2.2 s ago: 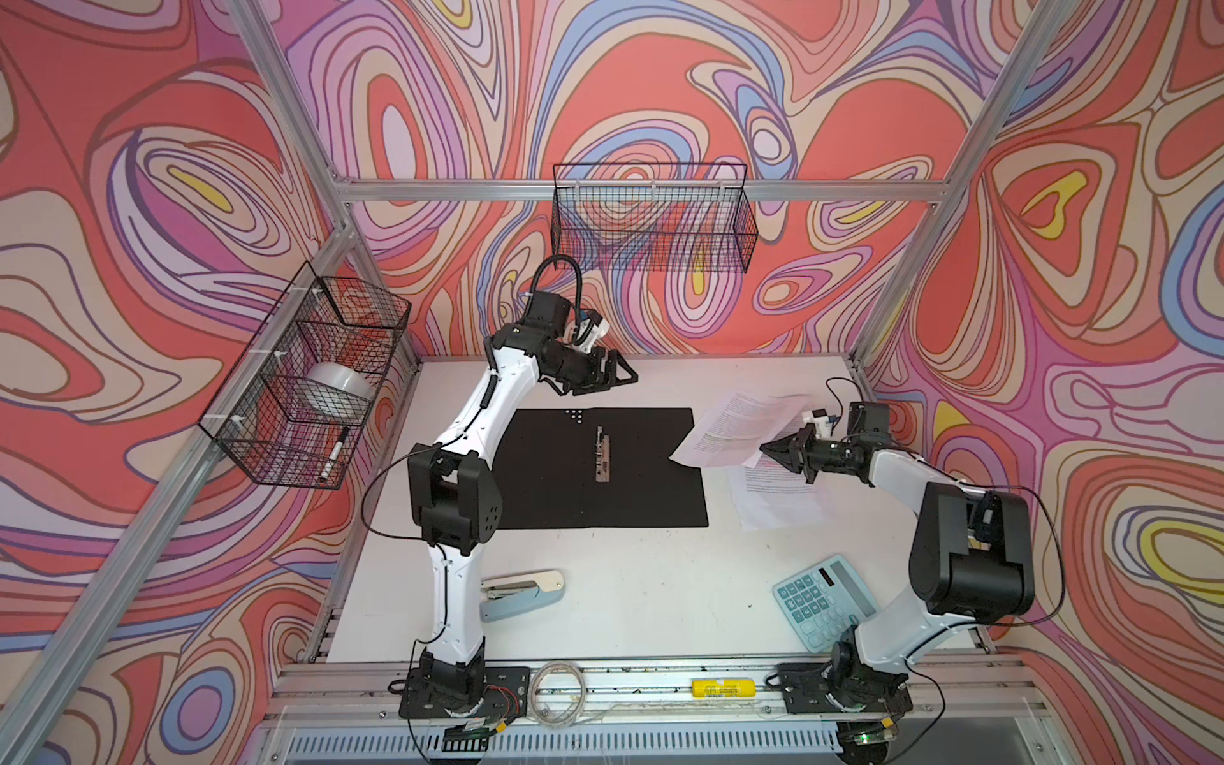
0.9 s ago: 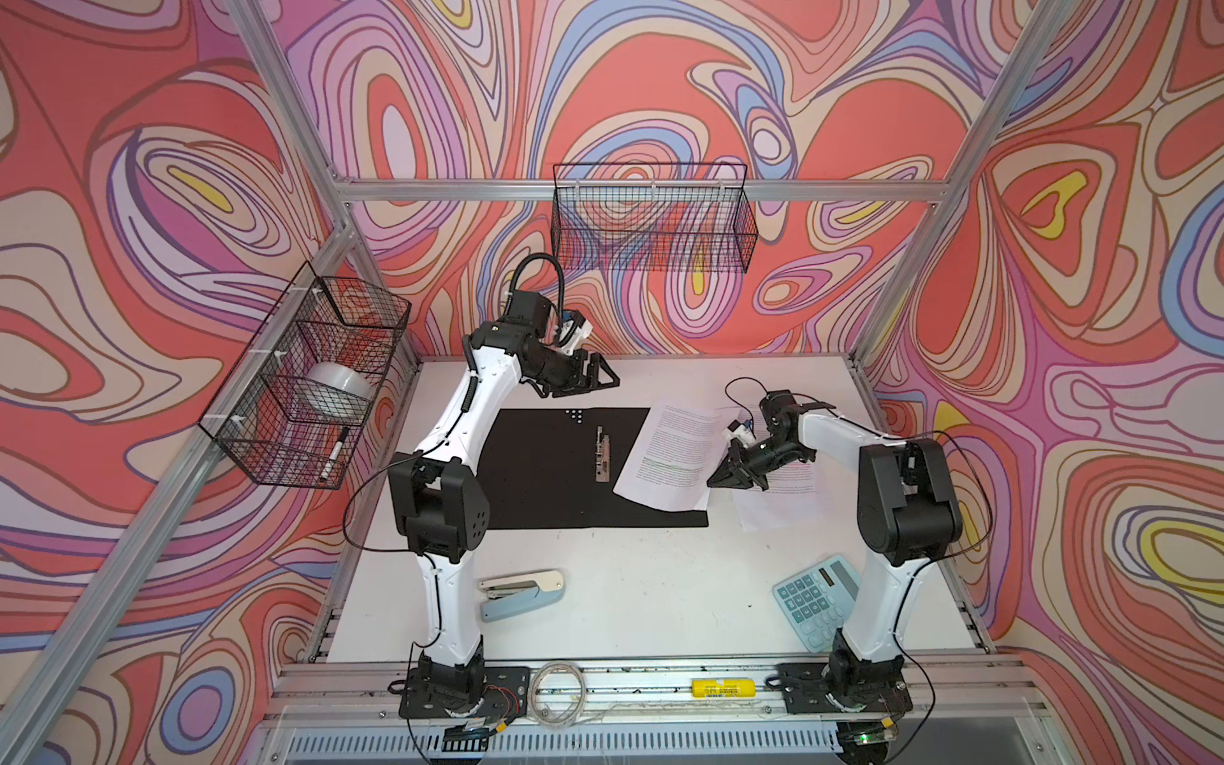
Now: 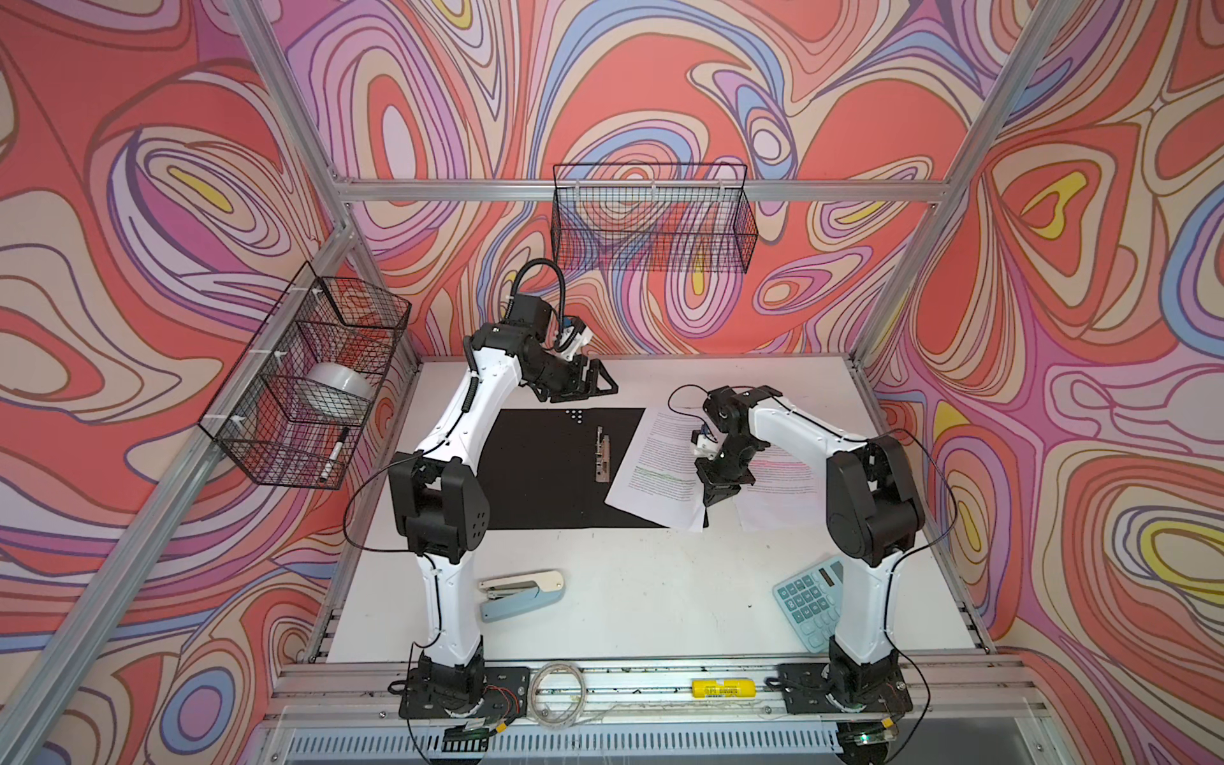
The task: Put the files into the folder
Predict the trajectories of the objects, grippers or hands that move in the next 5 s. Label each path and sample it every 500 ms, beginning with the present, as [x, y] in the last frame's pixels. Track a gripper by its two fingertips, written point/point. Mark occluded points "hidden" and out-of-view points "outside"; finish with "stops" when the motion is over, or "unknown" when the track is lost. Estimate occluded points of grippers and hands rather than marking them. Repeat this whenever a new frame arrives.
robot's left gripper: [589, 396]/[615, 390] [588, 400]/[614, 395] [588, 402]/[614, 397] [579, 420]/[608, 415] [566, 445]/[598, 441] stops
robot's right gripper: [706, 505]/[706, 505] [709, 486]/[710, 486] [705, 490]/[716, 488] [706, 459]/[724, 460] [689, 440]/[706, 443] [689, 438]/[706, 441] [681, 431]/[696, 435] [673, 433]/[686, 437] [674, 426]/[690, 429] [685, 401]/[700, 405] [685, 407]/[699, 412]

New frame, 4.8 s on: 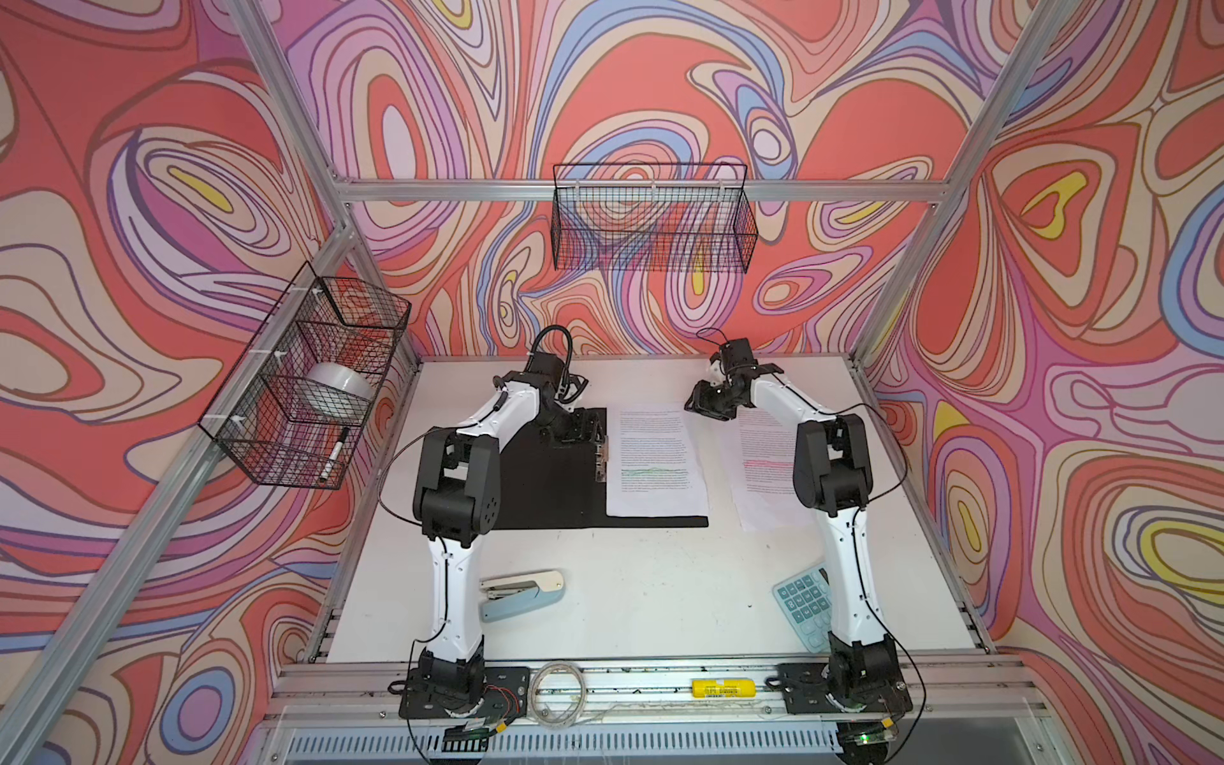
robot's left gripper: [571, 445]/[602, 441] [575, 450]/[606, 445] [578, 453]/[609, 446] [580, 453]/[610, 446] [580, 453]/[611, 445] [575, 446]/[610, 440] [573, 449]/[609, 444] [575, 454]/[610, 448] [578, 453]/[612, 447] [569, 414]/[607, 415] [648, 432]/[684, 447]
robot's right gripper: [686, 407]/[700, 412] [680, 411]/[693, 416] [676, 416]/[688, 421] [675, 423]/[686, 429] [673, 418]/[684, 424] [682, 412]/[696, 417] [680, 415]/[694, 421] [675, 412]/[688, 418] [673, 409]/[685, 416] [715, 378]/[731, 384] [823, 433]/[843, 448]

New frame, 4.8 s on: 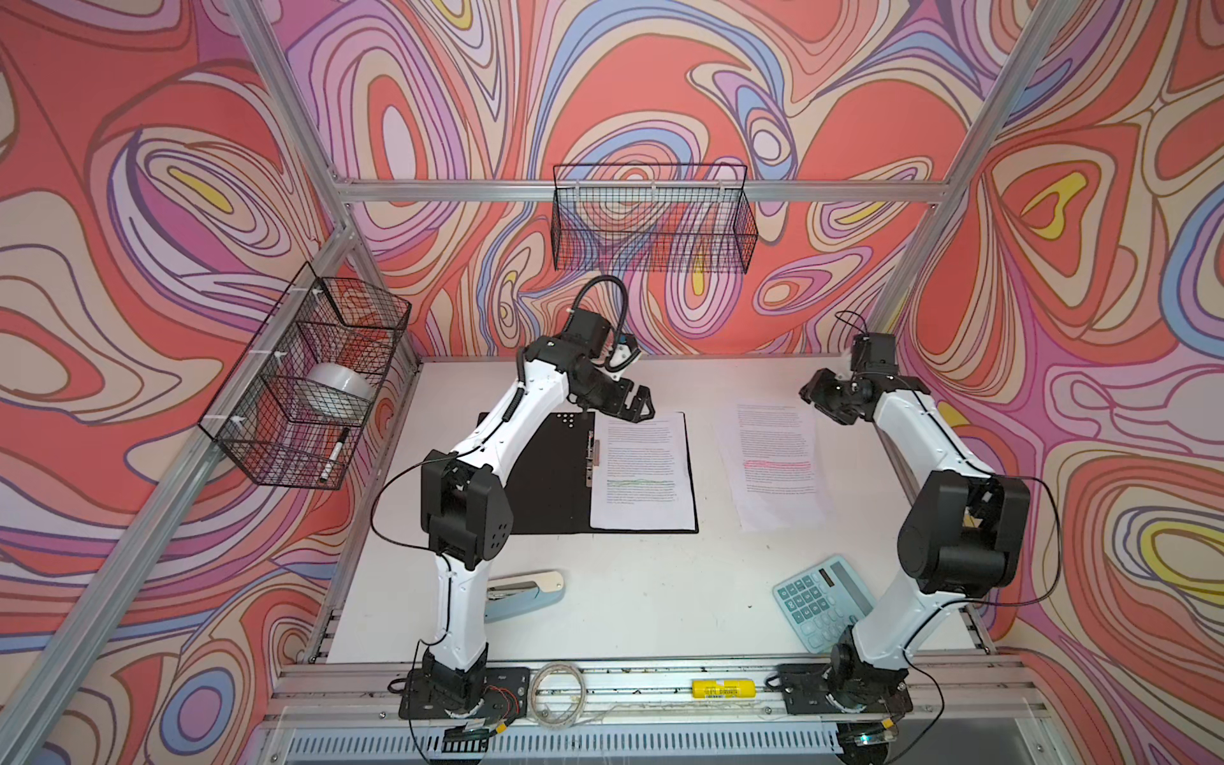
paper sheet with pink highlight: [777, 465] [777, 465] [777, 465] [778, 465] [775, 465] [769, 467] [763, 461] [761, 442] [741, 402] [693, 410] [659, 442]
robot's left gripper: [613, 404]/[652, 415] [640, 443]/[677, 456] [637, 453]/[675, 463] [636, 455]/[674, 465] [636, 455]/[674, 464] [636, 455]/[674, 464] [642, 447]/[680, 455] [628, 434]/[666, 439] [586, 392]/[625, 391] [576, 390]/[614, 386] [572, 401]/[611, 397]
robot's right gripper: [800, 391]/[820, 404] [811, 444]/[832, 458] [797, 442]/[819, 454] [797, 449]/[819, 458] [804, 451]/[815, 455] [802, 453]/[802, 454] [797, 449]/[797, 449] [794, 421]/[794, 421] [758, 381]/[759, 381] [700, 381]/[700, 381] [693, 424]/[694, 425]

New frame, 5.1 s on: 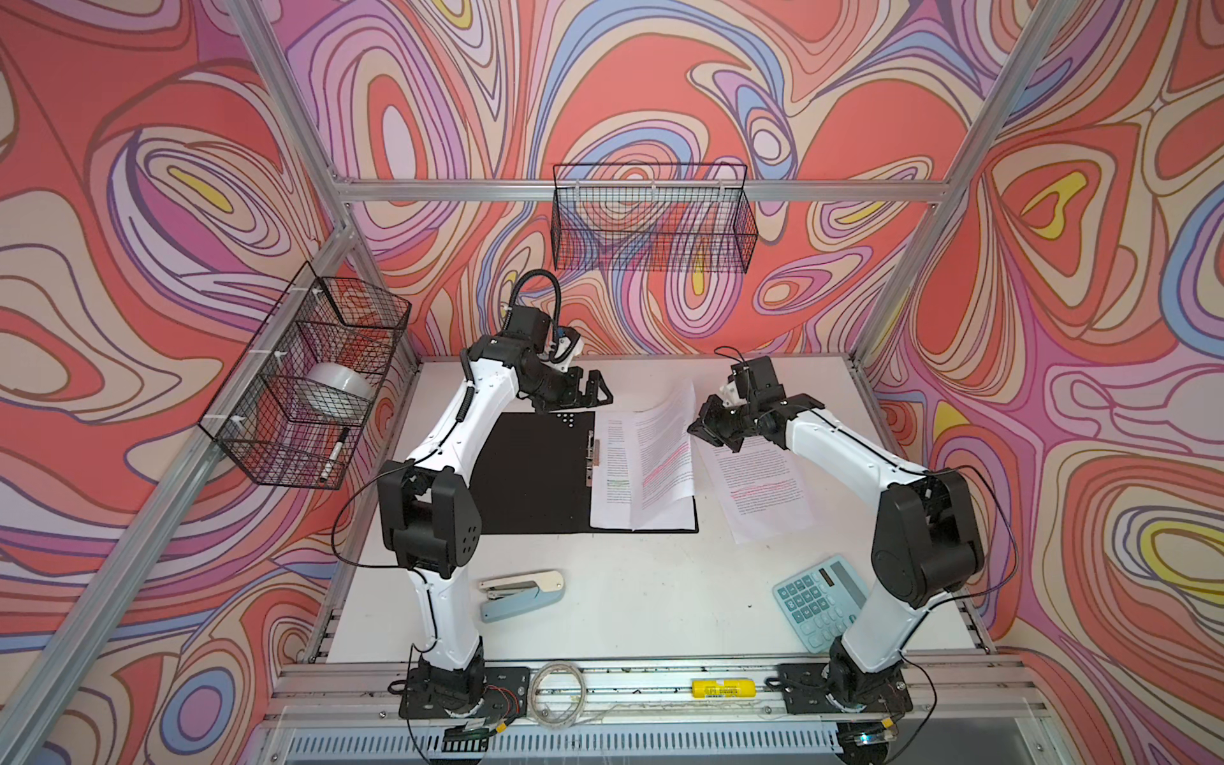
paper sheet with pink highlight: [662, 453] [658, 465] [654, 471] [652, 472] [652, 472] [652, 473] [652, 474] [649, 474] stops
robot's left gripper: [572, 405]/[610, 400] [573, 407]/[611, 402] [574, 408]/[612, 402] [573, 414]/[611, 408] [573, 424]/[610, 417] [573, 424]/[610, 417] [573, 424]/[610, 417] [573, 425]/[610, 418] [573, 425]/[610, 418] [573, 425]/[610, 418] [615, 434]/[652, 442]
robot's right gripper: [689, 429]/[689, 429] [691, 451]/[692, 451] [681, 463]/[692, 469] [689, 477]/[693, 479] [684, 479]/[685, 480] [687, 474]/[691, 476] [687, 481]/[692, 484] [681, 480]/[684, 482] [675, 480]/[679, 482] [671, 473]/[677, 477] [723, 426]/[736, 432]

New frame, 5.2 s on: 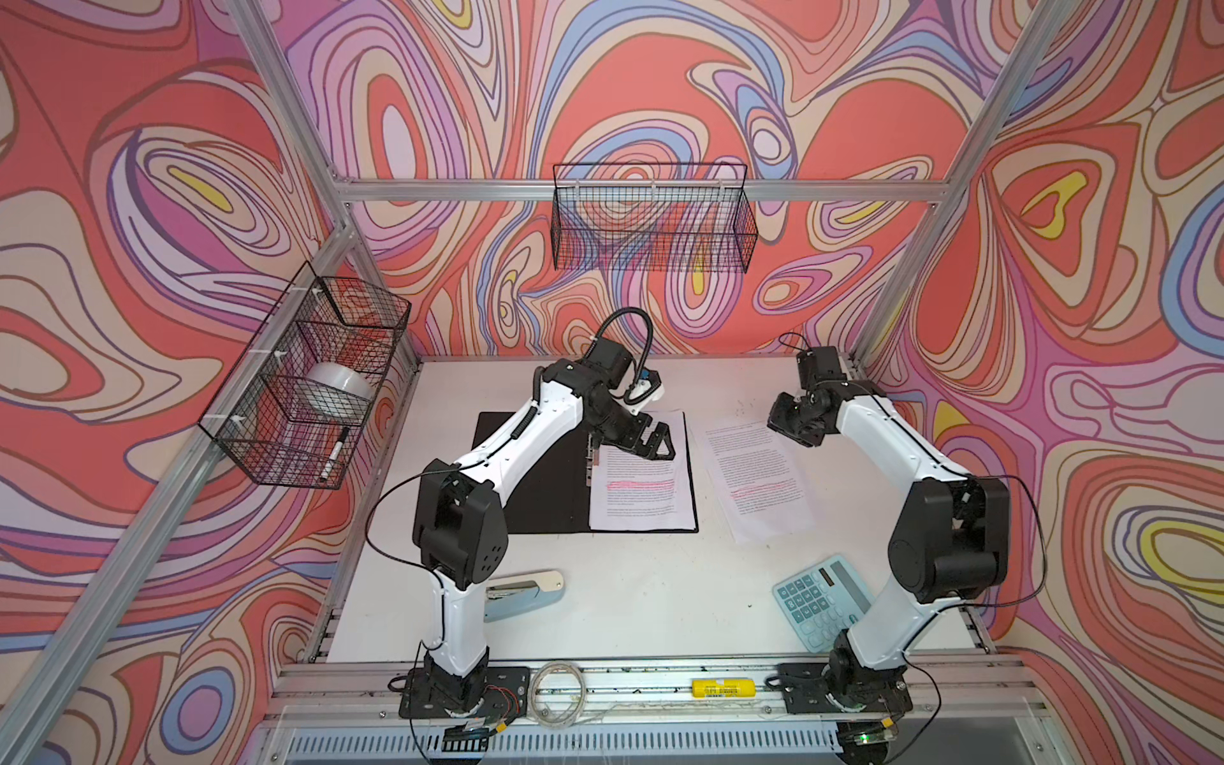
paper sheet with pink highlight: [759, 476] [759, 476] [759, 476] [760, 477] [761, 480] [760, 478] [762, 458] [759, 421] [731, 381] [679, 384] [662, 415]
robot's left gripper: [634, 445]/[671, 456] [639, 452]/[676, 463] [619, 442]/[657, 447] [608, 437]/[646, 440] [608, 437]/[646, 439] [608, 436]/[646, 437] [599, 417]/[638, 418] [581, 409]/[620, 407] [562, 399]/[601, 394] [542, 392]/[581, 384] [536, 403]/[575, 394]
robot's right gripper: [768, 424]/[787, 433] [785, 463]/[813, 473] [785, 474]/[812, 485] [785, 478]/[810, 488] [793, 479]/[806, 484] [801, 482]/[801, 482] [797, 450]/[797, 450] [787, 411]/[787, 411] [744, 368]/[745, 368] [700, 370]/[700, 370] [682, 403]/[682, 404]

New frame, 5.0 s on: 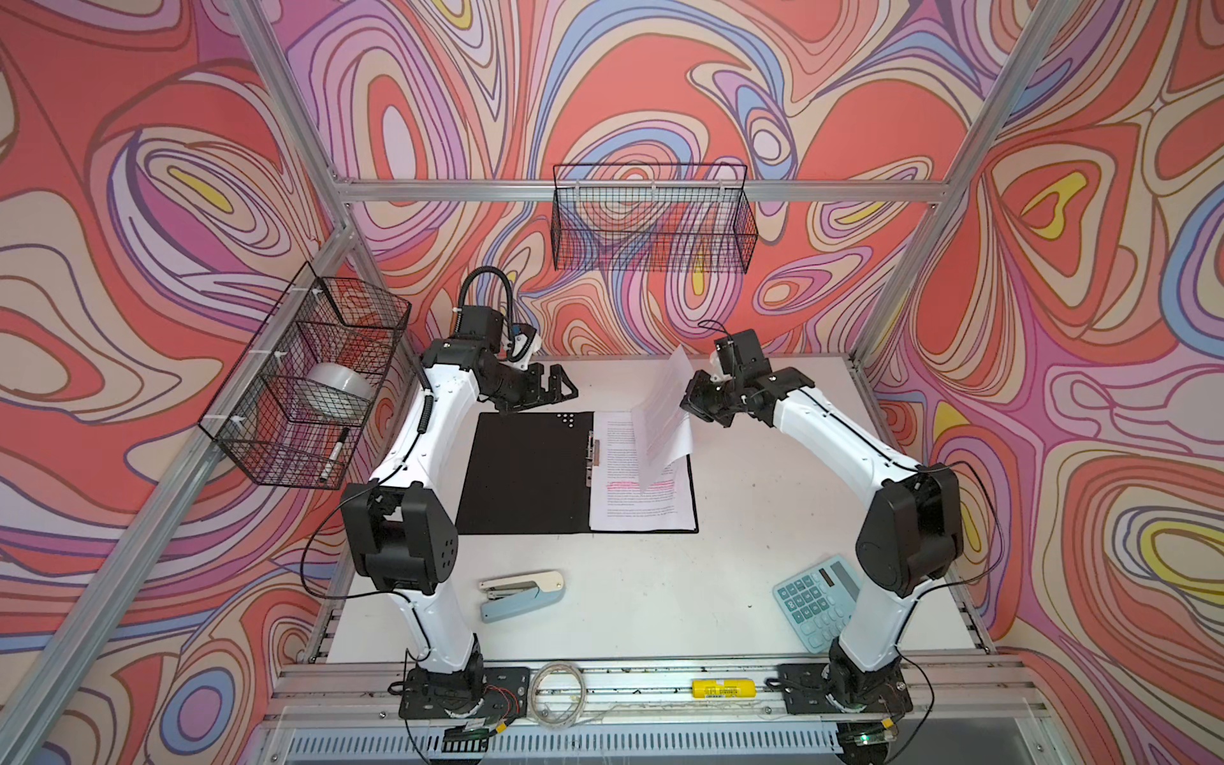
paper sheet with pink highlight: [662, 415] [647, 449] [641, 463] [641, 465] stops
robot's left gripper: [536, 403]/[575, 394] [537, 405]/[575, 395] [540, 406]/[577, 395] [542, 416]/[578, 405] [543, 434]/[579, 422] [549, 437]/[584, 424] [553, 438]/[588, 425] [555, 439]/[590, 426] [555, 439]/[591, 426] [561, 446]/[599, 458] [586, 499]/[604, 541]
robot's right gripper: [682, 403]/[682, 404] [674, 438]/[674, 438] [667, 451]/[678, 456] [679, 454]/[684, 456] [700, 419]/[710, 424] [686, 417]/[693, 422] [681, 422]/[689, 427] [681, 437]/[688, 442] [677, 444]/[684, 450] [683, 428]/[690, 433] [681, 392]/[689, 395]

